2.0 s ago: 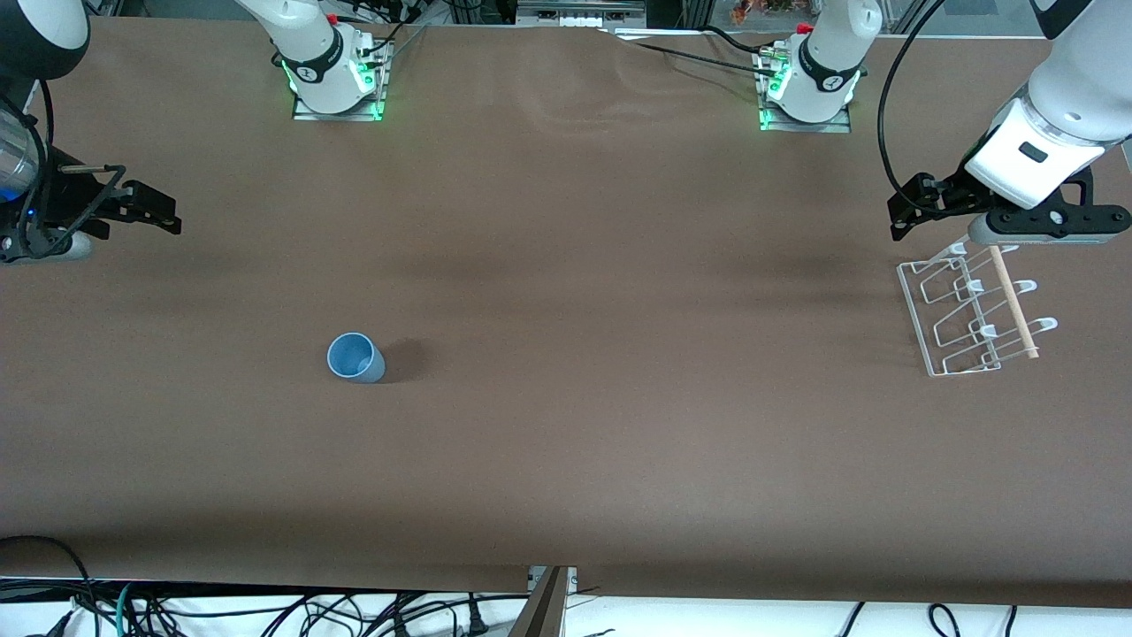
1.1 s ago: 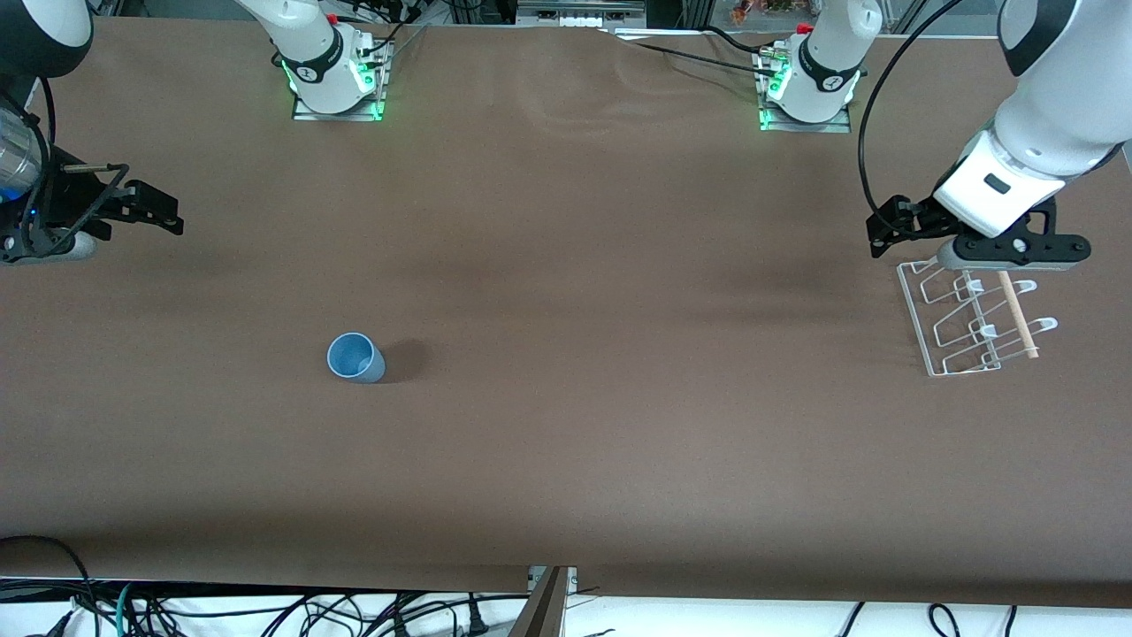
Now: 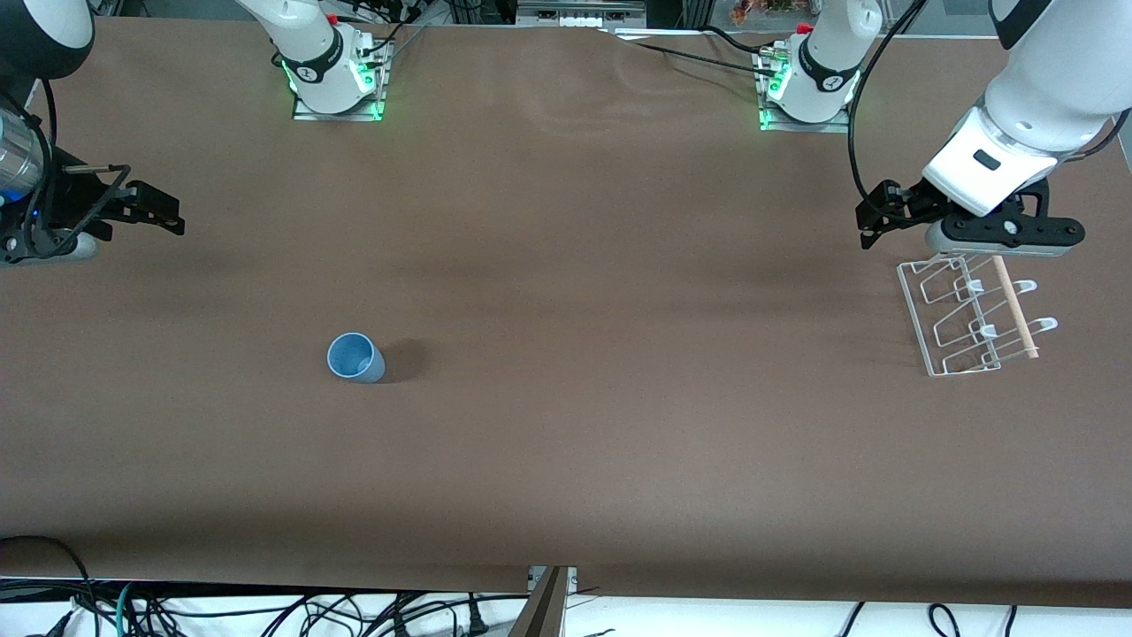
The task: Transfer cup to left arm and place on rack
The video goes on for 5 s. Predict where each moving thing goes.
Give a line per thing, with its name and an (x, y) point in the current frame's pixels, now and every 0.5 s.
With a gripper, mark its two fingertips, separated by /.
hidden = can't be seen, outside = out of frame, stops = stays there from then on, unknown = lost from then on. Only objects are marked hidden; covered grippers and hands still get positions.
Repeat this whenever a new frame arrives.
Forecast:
blue plastic cup: (356, 357) (356, 357) (356, 357) (356, 357) (356, 357) (356, 357) (356, 357) (364, 354) (430, 349) (528, 327) (604, 305)
robot's left gripper: (865, 245)/(937, 249) (873, 242)/(945, 245) (873, 241)/(945, 244) (873, 241)/(945, 244) (873, 241)/(945, 244) (873, 241)/(945, 244) (873, 241)/(945, 244) (873, 241)/(945, 244) (874, 241)/(946, 244) (853, 236)/(922, 242) (791, 217)/(842, 250)
robot's right gripper: (113, 234)/(179, 229) (114, 234)/(180, 229) (183, 272)/(243, 262) (255, 339)/(308, 329) (289, 359)/(340, 349) (302, 356)/(350, 346) (333, 354)/(353, 351) (345, 354)/(347, 354) (404, 348)/(407, 349) (511, 316)/(513, 318) (589, 289)/(591, 290)

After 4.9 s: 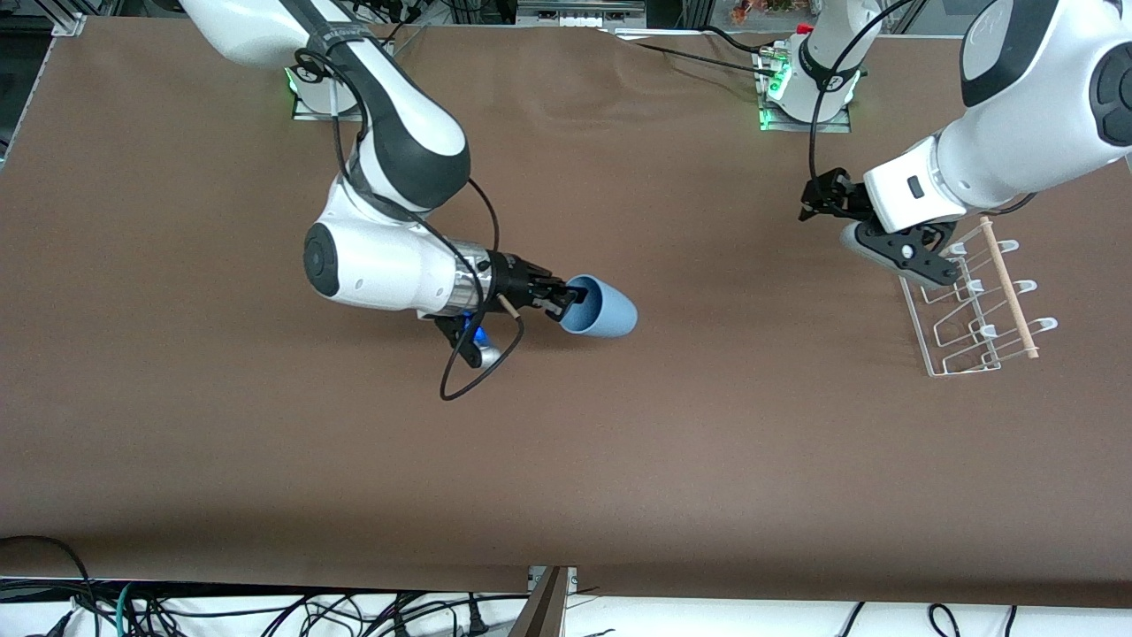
blue plastic cup: (600, 308) (629, 292) (654, 270) (657, 267) (659, 265) (655, 263) (662, 255) (713, 270) (793, 293) (873, 300) (981, 285)
robot's left gripper: (803, 218)/(858, 246) (758, 221)/(790, 273) (713, 225)/(726, 291) (677, 240)/(683, 305) (654, 246)/(656, 301) (652, 245)/(653, 297) (658, 232)/(657, 284) (712, 249)/(713, 301) (797, 274)/(803, 323) (899, 278)/(906, 326) (984, 258)/(997, 306)
robot's right gripper: (581, 292)/(583, 294) (611, 275)/(613, 277) (637, 253)/(639, 255) (641, 251)/(643, 253) (644, 248)/(645, 250) (635, 253)/(643, 261) (515, 292)/(541, 331) (298, 323)/(319, 360) (240, 300)/(277, 329) (210, 262)/(258, 283) (185, 237)/(242, 249)

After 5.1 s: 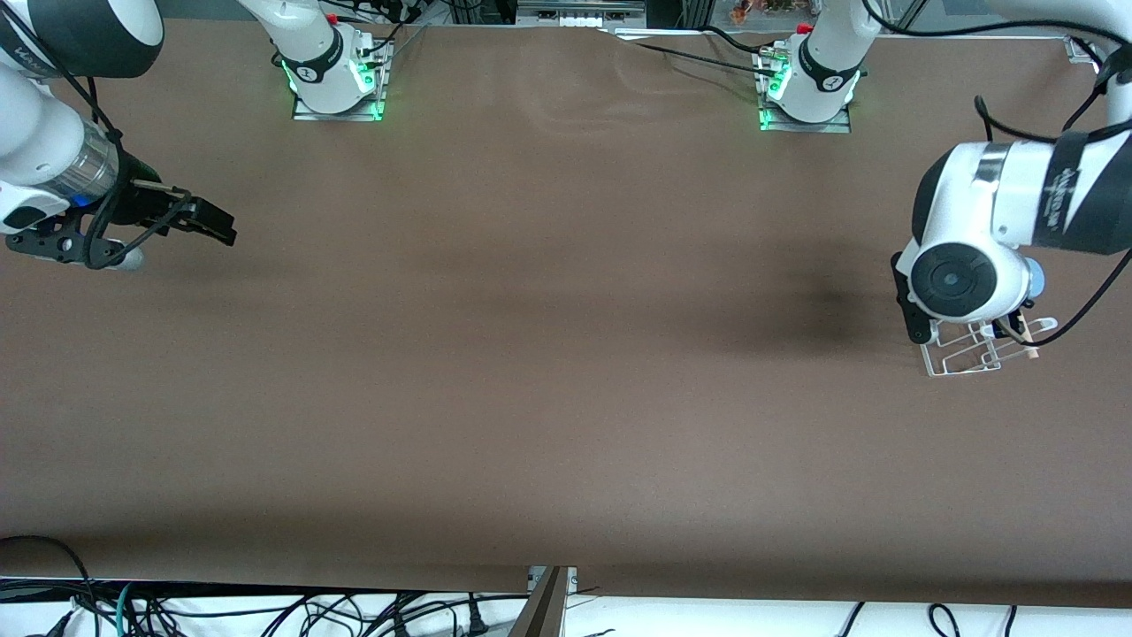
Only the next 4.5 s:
blue plastic cup: (1012, 280) hidden hidden hidden hidden hidden hidden hidden (932, 271) (932, 271)
robot's left gripper: (998, 261)/(1011, 309) (1005, 244)/(1020, 289) (1008, 217)/(1029, 259) (986, 210)/(1009, 248) (972, 209)/(996, 245) (975, 220)/(997, 255) (967, 222)/(992, 263) (982, 220)/(1016, 263) (944, 215)/(995, 252) (908, 233)/(973, 259)
robot's right gripper: (171, 231)/(231, 240) (137, 234)/(200, 234) (140, 233)/(203, 229) (138, 233)/(202, 225) (134, 228)/(197, 221) (127, 236)/(193, 228) (121, 237)/(189, 230) (132, 236)/(199, 230) (150, 234)/(217, 230) (172, 232)/(239, 224)

